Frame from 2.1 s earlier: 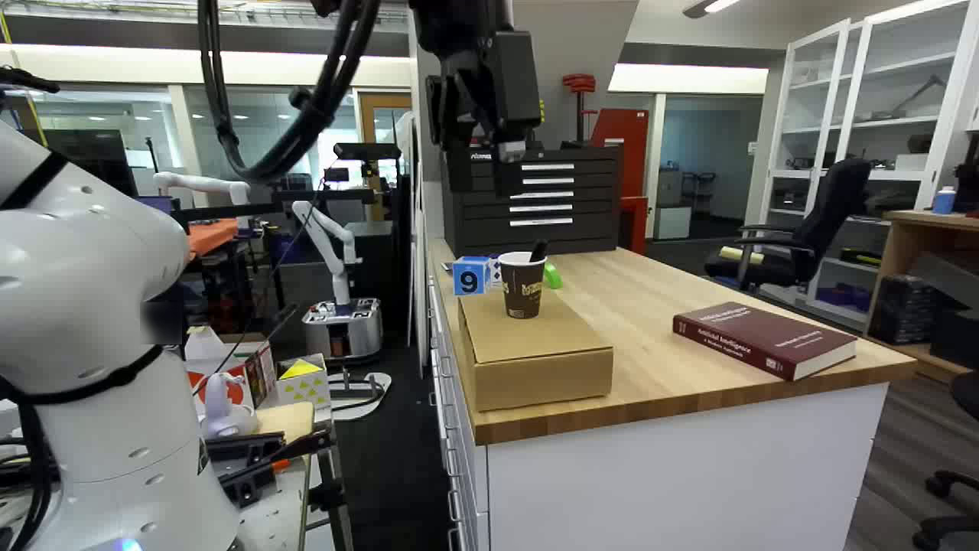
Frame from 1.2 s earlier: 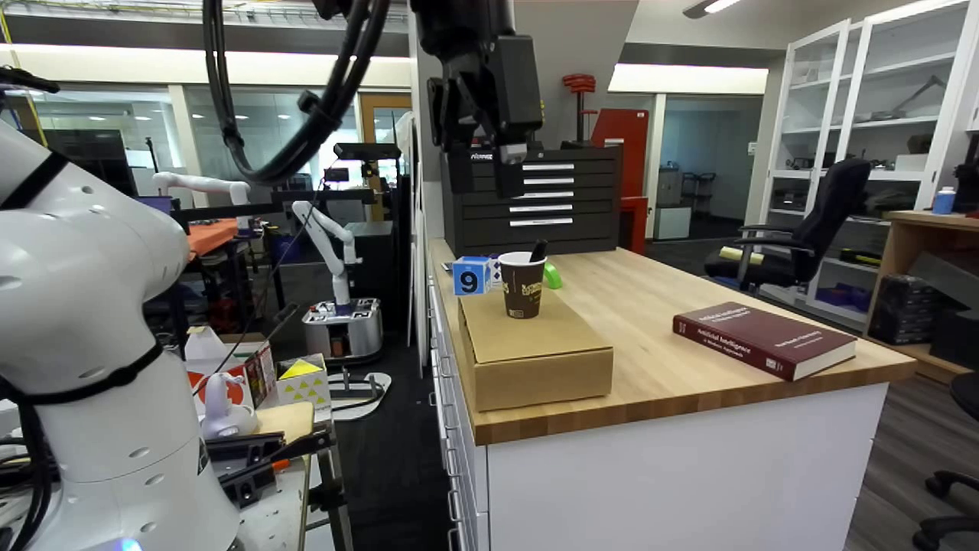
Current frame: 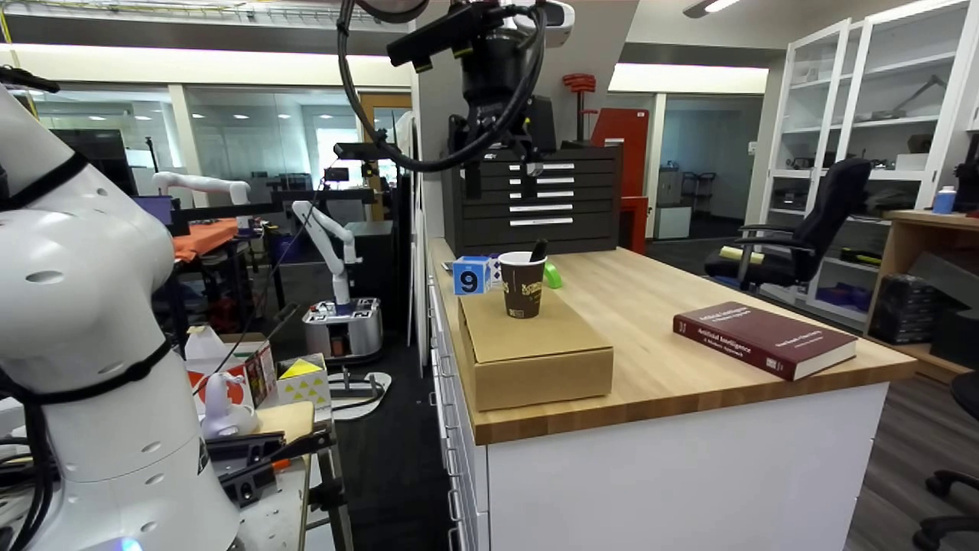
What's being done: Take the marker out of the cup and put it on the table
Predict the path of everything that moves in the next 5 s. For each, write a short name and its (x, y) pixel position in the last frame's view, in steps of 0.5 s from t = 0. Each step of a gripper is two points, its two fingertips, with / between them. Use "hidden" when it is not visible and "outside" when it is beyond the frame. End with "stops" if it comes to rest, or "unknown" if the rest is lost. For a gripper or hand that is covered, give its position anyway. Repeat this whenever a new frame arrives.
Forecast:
gripper: (529, 198)/(478, 200) (550, 193)/(495, 197) (557, 198)/(502, 201) (562, 210)/(508, 212) (563, 211)/(510, 213) (563, 231)/(512, 229) (559, 234)/(511, 233) (556, 244)/(509, 241) (560, 252)/(513, 248) (554, 254)/(526, 252) (548, 252)/(536, 251)

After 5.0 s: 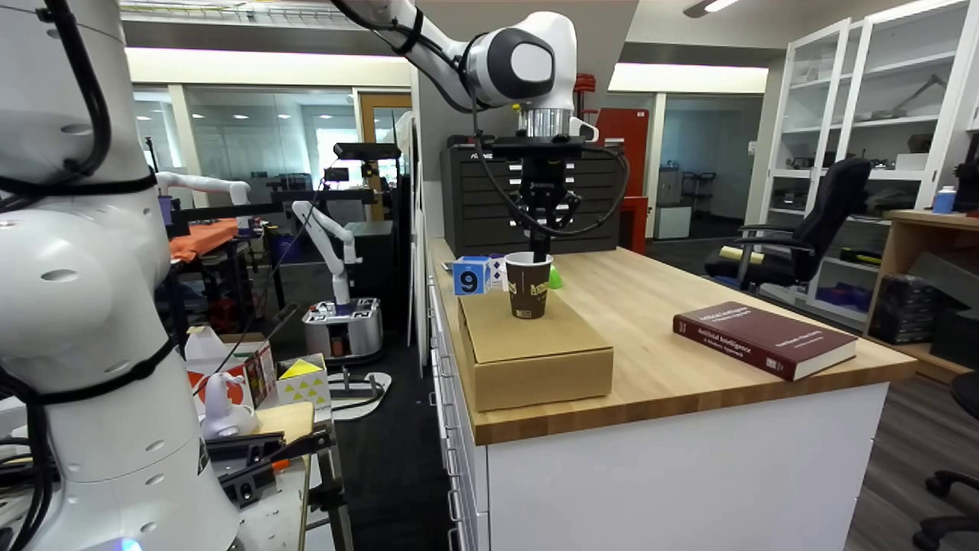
black and grey marker: (537, 272) (532, 262) (528, 252) (532, 234) (542, 210) (548, 213) (551, 234) (530, 274) (515, 294) (513, 308) (516, 320)
gripper: (548, 252)/(536, 251) (546, 251)/(534, 250) (538, 243)/(525, 242) (534, 209)/(521, 209) (543, 179)/(530, 181) (567, 168)/(552, 171) (562, 203)/(547, 203) (543, 252)/(529, 249) (529, 275)/(516, 270) (536, 282)/(522, 276) (555, 294)/(519, 277)

